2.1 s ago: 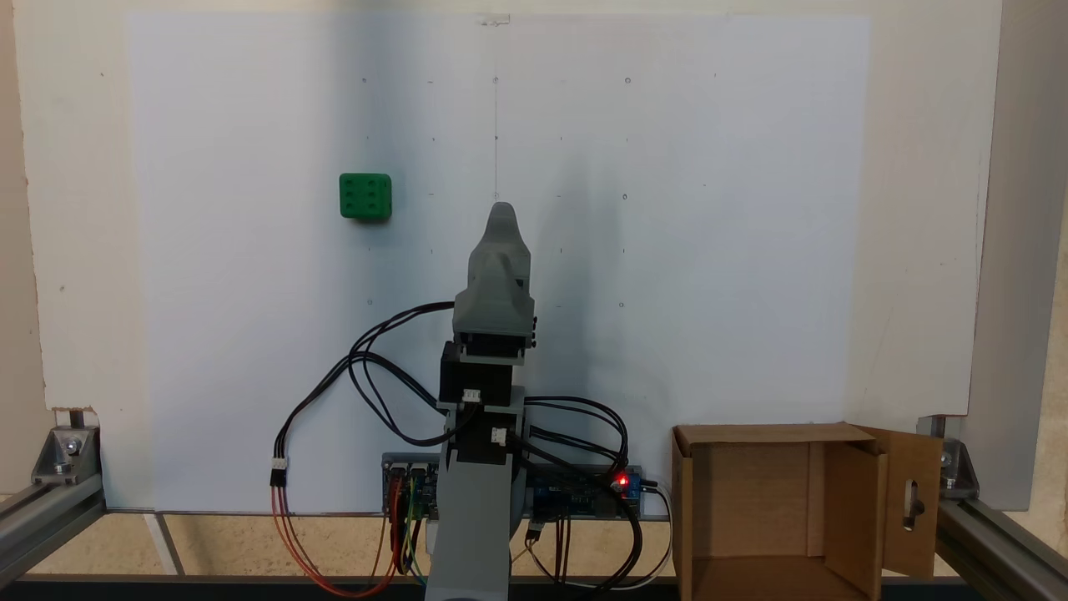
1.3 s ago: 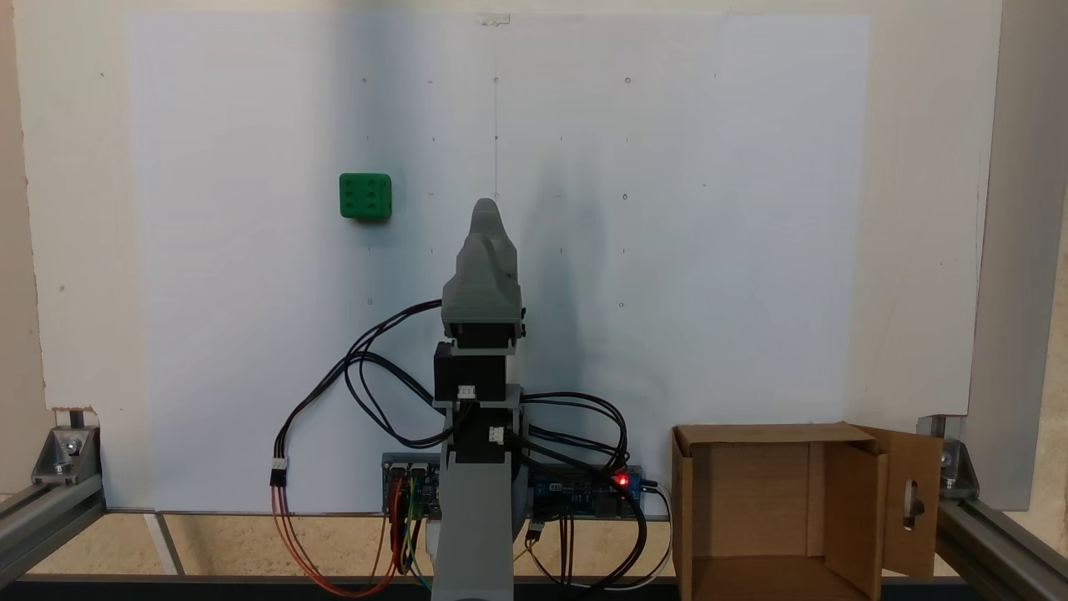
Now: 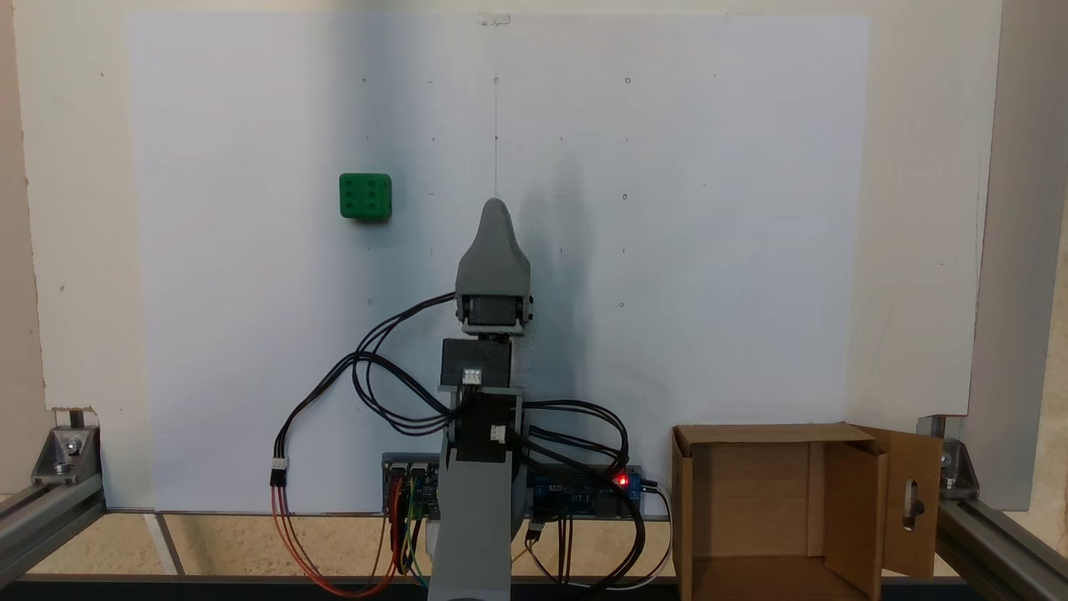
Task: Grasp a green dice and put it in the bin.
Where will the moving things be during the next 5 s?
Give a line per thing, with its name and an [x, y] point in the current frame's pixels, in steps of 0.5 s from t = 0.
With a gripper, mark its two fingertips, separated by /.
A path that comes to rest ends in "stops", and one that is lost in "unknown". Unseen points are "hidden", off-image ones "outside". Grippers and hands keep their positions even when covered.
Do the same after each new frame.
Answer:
gripper: [472, 226]/[482, 217] [451, 135]/[463, 166] [367, 140]/[382, 205] [313, 167]/[332, 242] [244, 122]/[266, 197] [287, 116]/[293, 188] [299, 110]/[302, 182] [353, 138]/[349, 206] [337, 115]/[336, 183] [339, 121]/[338, 188] [331, 125]/[332, 192]

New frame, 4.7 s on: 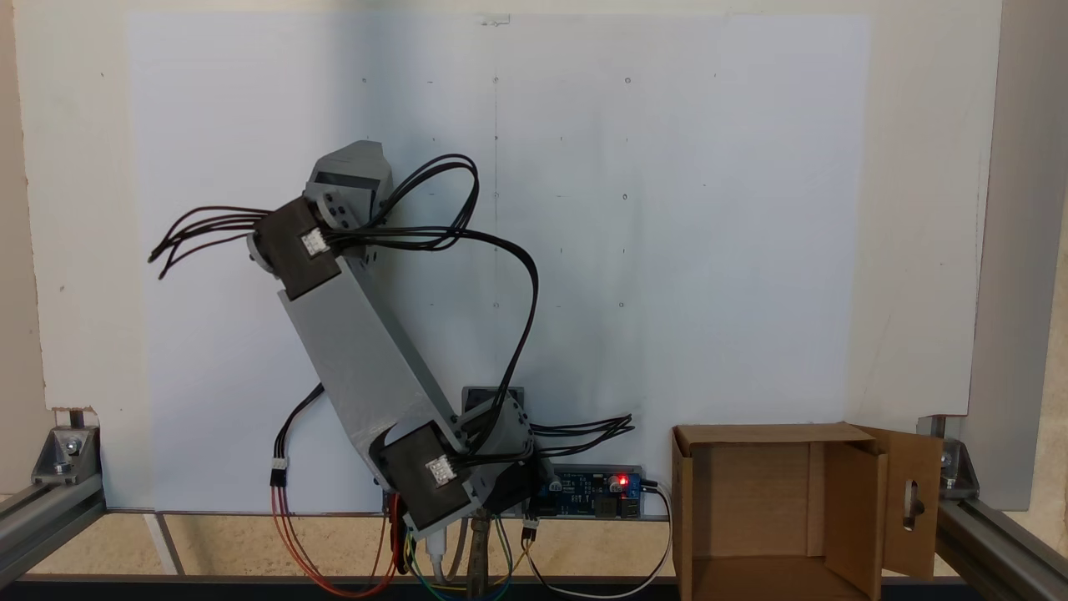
green dice: hidden [365, 197] [365, 197] [365, 197] hidden hidden hidden [773, 423] [766, 547] stops
gripper: [338, 121]/[337, 189] [329, 120]/[330, 187] [341, 126]/[341, 190] [347, 128]/[346, 191] [353, 154]/[352, 185] [337, 162]/[335, 196] [615, 132]/[590, 156] [933, 434]/[892, 436] [850, 569]/[814, 566] [894, 566]/[823, 562] [996, 374]/[903, 364]

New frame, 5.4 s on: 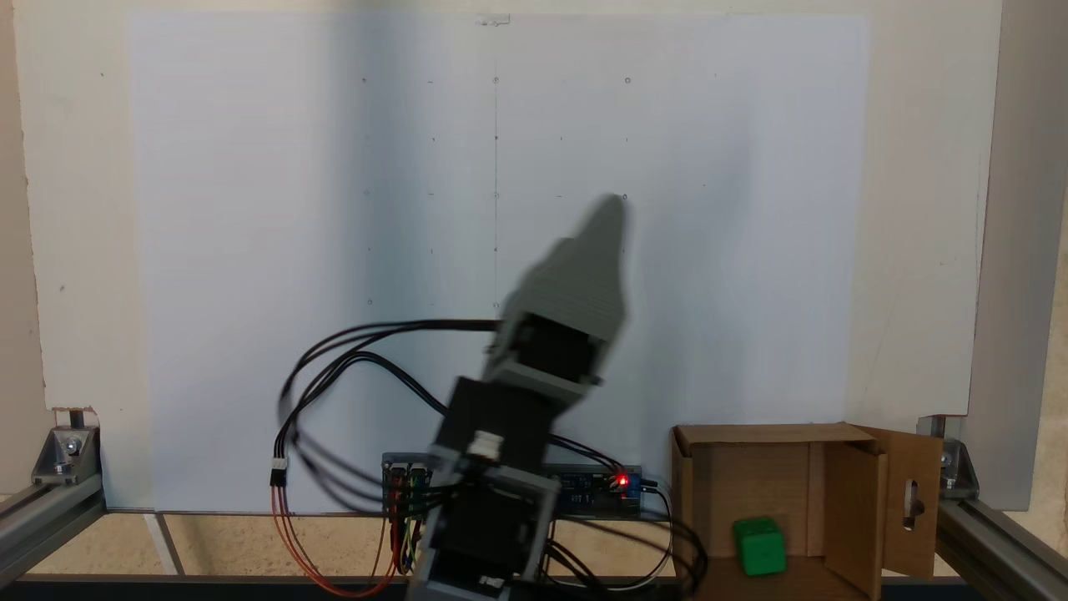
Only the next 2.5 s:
gripper: [633, 137]/[598, 171] [430, 125]/[436, 164] [480, 143]/[480, 164] [471, 199]/[476, 183] [463, 306]/[472, 252] [464, 332]/[472, 271]

